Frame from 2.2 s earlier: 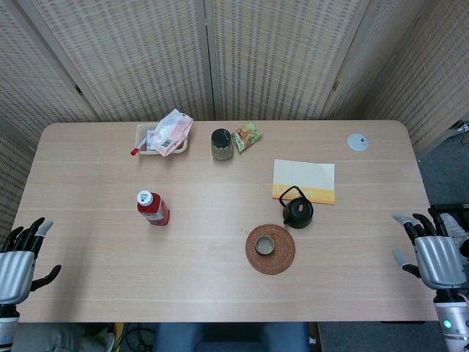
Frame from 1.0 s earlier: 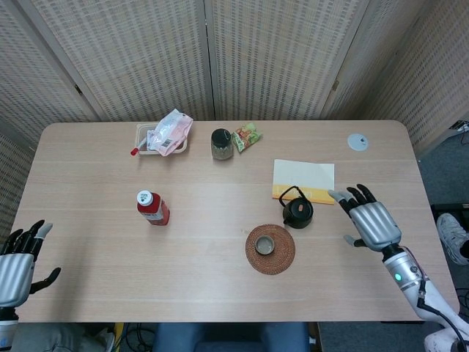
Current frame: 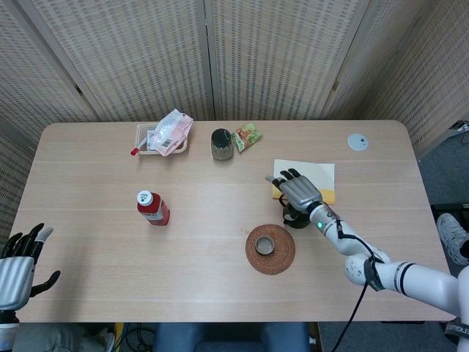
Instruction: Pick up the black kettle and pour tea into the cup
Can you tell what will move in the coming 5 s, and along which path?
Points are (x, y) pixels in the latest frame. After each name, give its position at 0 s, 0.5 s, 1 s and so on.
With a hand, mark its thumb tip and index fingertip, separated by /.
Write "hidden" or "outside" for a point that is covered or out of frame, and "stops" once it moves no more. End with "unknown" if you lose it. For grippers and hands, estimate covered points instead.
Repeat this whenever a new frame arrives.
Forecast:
right robot hand: (287, 216)/(265, 177) (284, 218)/(264, 183) (286, 217)/(269, 182) (292, 221)/(274, 186) (305, 232)/(289, 199) (314, 238)/(302, 209) (320, 241)/(309, 214) (322, 242)/(312, 215) (320, 244)/(309, 215) (318, 245)/(307, 215) (318, 248)/(306, 218)

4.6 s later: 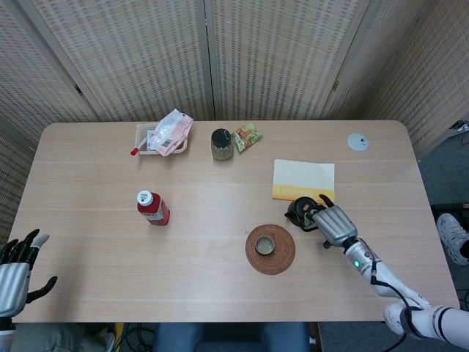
black kettle: (303, 213) (303, 213) (303, 216) (304, 217) (304, 219) (305, 220) (306, 220) (306, 221) (305, 221) (302, 223) (301, 225)
right robot hand: (318, 245)/(307, 216) (318, 249)/(306, 219) (320, 252)/(308, 222) (321, 254)/(309, 224) (322, 254)/(310, 224) (321, 254)/(309, 223) (313, 251)/(308, 219) (302, 246)/(306, 216) (295, 235)/(303, 216) (291, 233)/(301, 216) (291, 226)/(299, 217)

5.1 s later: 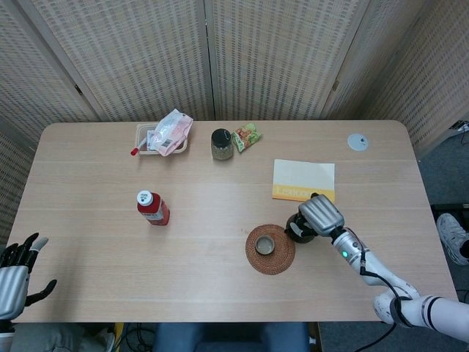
black kettle: (301, 225) (299, 229) (294, 227) (289, 225) (286, 224) (284, 222) (282, 220) stops
left robot hand: (56, 280)/(48, 238) (54, 281)/(45, 239) (52, 282)/(43, 240) (51, 283)/(41, 241) (49, 284)/(39, 242) (48, 286)/(36, 244) (47, 287)/(34, 246) (46, 287)/(34, 246) (45, 289)/(32, 248) stops
right robot hand: (292, 224)/(299, 217) (287, 226)/(293, 219) (280, 227)/(285, 219) (273, 229)/(278, 220) (269, 230)/(271, 220) (264, 233)/(263, 224) (262, 235)/(260, 226) (261, 235)/(259, 227) (259, 237)/(256, 228) stops

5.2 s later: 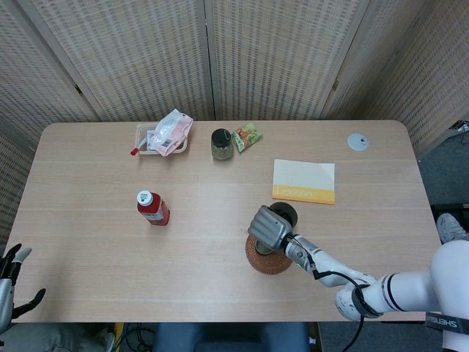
black kettle: (279, 219) (284, 226) (302, 223) (320, 216) (319, 219) (318, 221) (321, 221) stops
left robot hand: (45, 290)/(31, 249) (49, 288)/(36, 247) (56, 285)/(46, 244) (61, 285)/(53, 244) (64, 286)/(56, 245) stops
right robot hand: (259, 238)/(256, 230) (264, 236)/(264, 226) (287, 222)/(292, 214) (309, 211)/(317, 205) (311, 215)/(319, 208) (311, 221)/(319, 210) (315, 229)/(321, 212) (316, 232)/(322, 214) (317, 234)/(322, 215) (317, 234)/(319, 211) (329, 231)/(325, 197)

